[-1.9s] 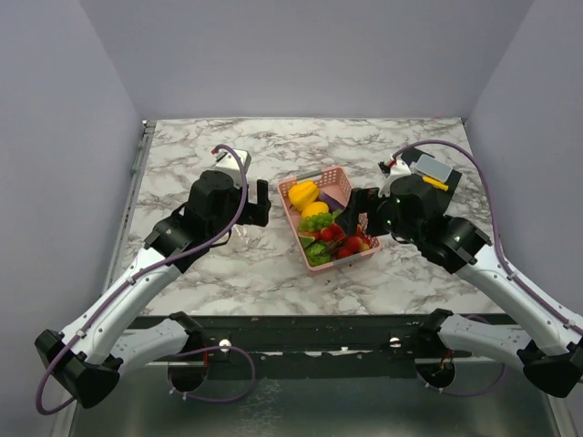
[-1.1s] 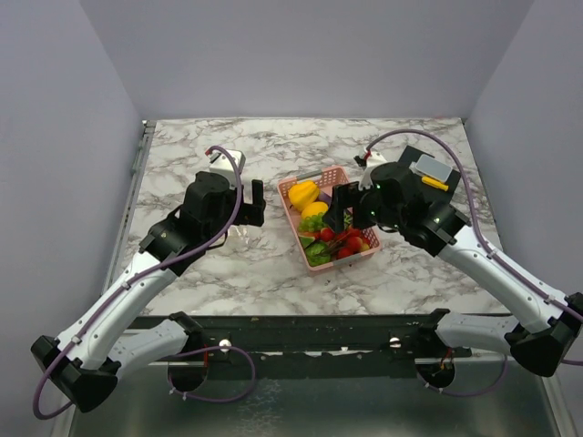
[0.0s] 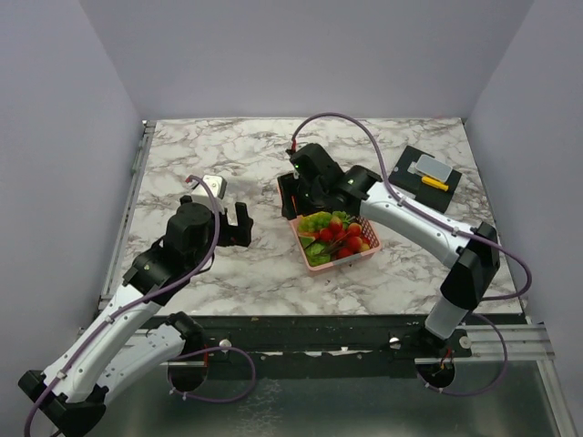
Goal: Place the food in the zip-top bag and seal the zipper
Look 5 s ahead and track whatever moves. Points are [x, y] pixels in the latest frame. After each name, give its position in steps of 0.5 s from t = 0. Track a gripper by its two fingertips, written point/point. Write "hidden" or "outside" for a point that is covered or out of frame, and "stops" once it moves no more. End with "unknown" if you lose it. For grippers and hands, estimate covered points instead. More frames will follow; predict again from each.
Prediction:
pink plastic basket: [329, 219] [329, 219] [329, 219] [337, 222] [351, 223] [366, 224] stops
bunch of red fruit on a stem: [344, 240] [344, 240] [344, 240] [351, 244] [363, 246] [374, 247] [374, 247] [374, 247] [374, 247] hidden [374, 247]
robot's left gripper: [217, 214]/[251, 219] [215, 218]/[249, 224] [214, 218]/[248, 223] [215, 218]/[249, 223] [216, 218]/[250, 223] [219, 219]/[252, 224] [215, 218]/[249, 222] [201, 216]/[236, 216] [196, 216]/[231, 215] stops
robot's right gripper: [283, 213]/[302, 208] [281, 220]/[294, 217] [286, 226]/[294, 223] [294, 224]/[295, 224] [315, 225]/[315, 225] [322, 221]/[332, 219] [288, 187]/[313, 184] [245, 187]/[274, 185] [224, 196]/[253, 197] [215, 208]/[243, 211] [223, 216]/[241, 218]

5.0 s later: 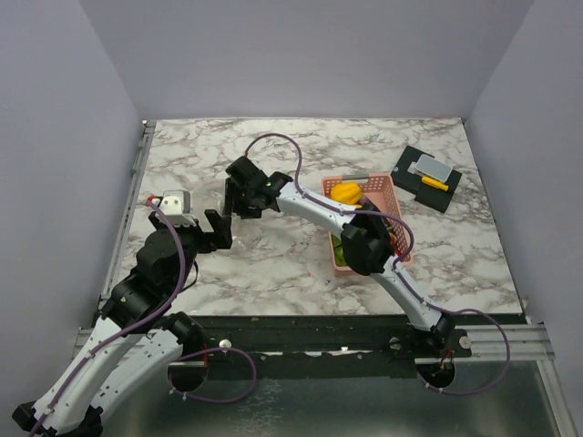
clear zip-top bag: [222, 217] [222, 217] [230, 218] [232, 219] [232, 219] [232, 219] [232, 219] [239, 220] [252, 222] [271, 219] [289, 221]
robot's left gripper: [194, 217]/[229, 216] [194, 217]/[229, 216] [194, 217]/[229, 216] [194, 217]/[230, 215] [194, 217]/[230, 216] [195, 217]/[230, 216] [195, 217]/[231, 216] [196, 217]/[232, 216] [202, 213]/[237, 214] [210, 197]/[247, 200] [216, 188]/[249, 192]
robot's right gripper: [224, 217]/[241, 218] [242, 228]/[242, 228] [261, 230]/[261, 230] [252, 229]/[269, 228] [244, 234]/[263, 236] [244, 227]/[259, 231] [255, 227]/[260, 228] [263, 230]/[263, 230] [268, 215]/[268, 215] [286, 211]/[286, 211] [305, 213]/[305, 213]

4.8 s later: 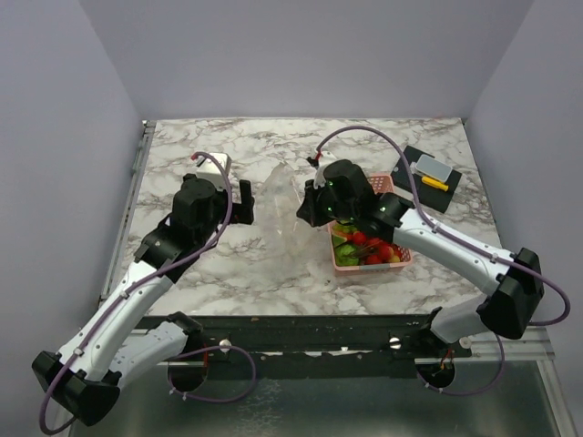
clear zip-top bag: [284, 218] [298, 227] [312, 238] [315, 259] [320, 265] [322, 266] [311, 255] [289, 218] [258, 198] [238, 195] [236, 196]
robot's left gripper: [217, 193]/[252, 198] [225, 185]/[255, 189] [247, 186]/[270, 197] [271, 205]/[283, 222] [277, 220]/[282, 237] [280, 231]/[281, 234] [280, 232]/[280, 232] [264, 204]/[264, 204] [239, 189]/[239, 189] [230, 189]/[230, 189] [230, 191]/[230, 191]
robot's right gripper: [299, 213]/[299, 213] [317, 218]/[317, 218] [334, 233]/[334, 233] [338, 251]/[338, 251] [347, 254]/[347, 254] [351, 258]/[351, 258] [346, 254]/[348, 248] [341, 234]/[356, 216] [304, 206]/[324, 195] [274, 184]/[297, 180] [250, 185]/[273, 181]

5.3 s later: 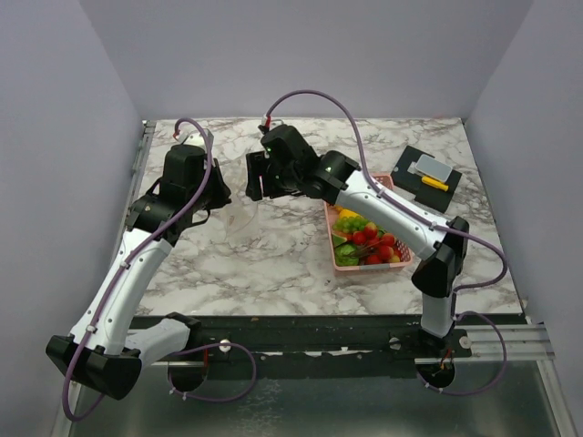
clear zip-top bag: [236, 196] [240, 201] [249, 209] [254, 196] [253, 197] [255, 200] stops
robot's left gripper: [229, 190]/[229, 190] [227, 194]/[227, 194] [223, 204]/[223, 204] [226, 198]/[226, 198] [217, 191]/[217, 191] [232, 191]/[232, 191] [238, 192]/[238, 192] stops
robot's right gripper: [247, 193]/[268, 188] [260, 191]/[262, 190] [288, 183]/[288, 183] [301, 156]/[301, 156] [288, 179]/[288, 179] [280, 192]/[289, 191] [282, 184]/[300, 183] [321, 206]/[342, 204] [350, 243]/[370, 242] [345, 255]/[362, 247] [343, 261]/[352, 250]

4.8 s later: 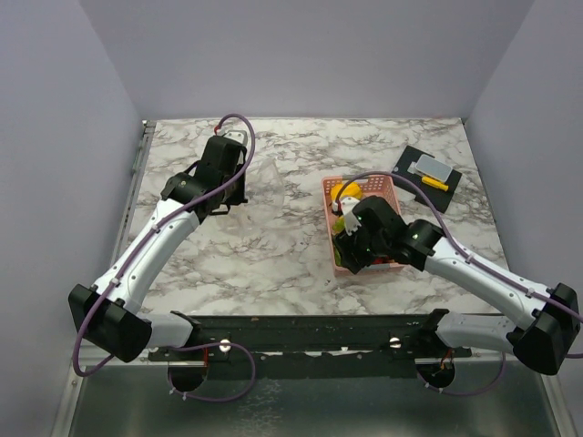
clear zip-top bag: [257, 199] [257, 199] [256, 200] [256, 200] [255, 200] [255, 200] [255, 200] [255, 201] [256, 204] [257, 206] [255, 212]
bunch of red fruit on a stem: [374, 247] [374, 247] [374, 247] [373, 246] [371, 246] [358, 225] [323, 206] [292, 193] [283, 202] [273, 210] [266, 219]
robot's left gripper: [240, 193]/[240, 193] [239, 193]/[239, 193] [239, 194]/[239, 194] [238, 194]/[238, 194] [238, 194]/[238, 194] [238, 194]/[238, 194] [239, 194]/[239, 194] [241, 196]/[241, 196] [245, 196]/[245, 196] [248, 196]/[248, 196] [251, 197]/[251, 197]
robot's right gripper: [342, 263]/[356, 250] [342, 257]/[349, 245] [340, 258]/[347, 246] [343, 248]/[343, 248] [352, 234]/[352, 234] [347, 197]/[347, 197] [322, 167]/[322, 167] [284, 158]/[284, 158] [263, 165]/[263, 165] [259, 185]/[259, 185] [252, 193]/[252, 193]

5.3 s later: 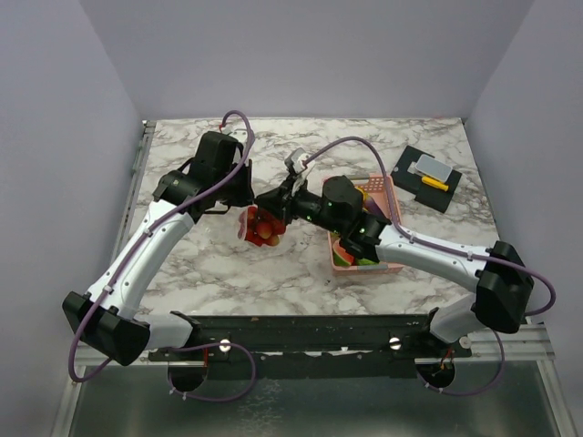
clear zip-top bag: [252, 217] [257, 216] [263, 221] [266, 221] [271, 219] [271, 219] [271, 218] [269, 214] [268, 207] [272, 220] [278, 211]
bunch of red fruit on a stem: [263, 225] [265, 221] [270, 226] [271, 228] [274, 224] [275, 223] [274, 223] [272, 219] [272, 208] [276, 221] [291, 212]
robot's left gripper: [254, 196]/[254, 196] [258, 197]/[258, 197] [263, 196]/[263, 196] [264, 196]/[264, 196] [264, 196]/[264, 196] [265, 195]/[265, 195] [265, 196]/[265, 196] [252, 198]/[252, 198] [239, 196]/[239, 196] [246, 211]/[246, 211] [246, 202]/[246, 202]
robot's right gripper: [255, 199]/[255, 199] [261, 184]/[261, 184] [265, 193]/[265, 193] [264, 197]/[267, 196] [266, 197]/[278, 188] [288, 193]/[307, 185] [288, 214]/[308, 209] [289, 186]/[289, 186] [284, 173]/[284, 173] [288, 198]/[288, 198] [287, 178]/[288, 177]

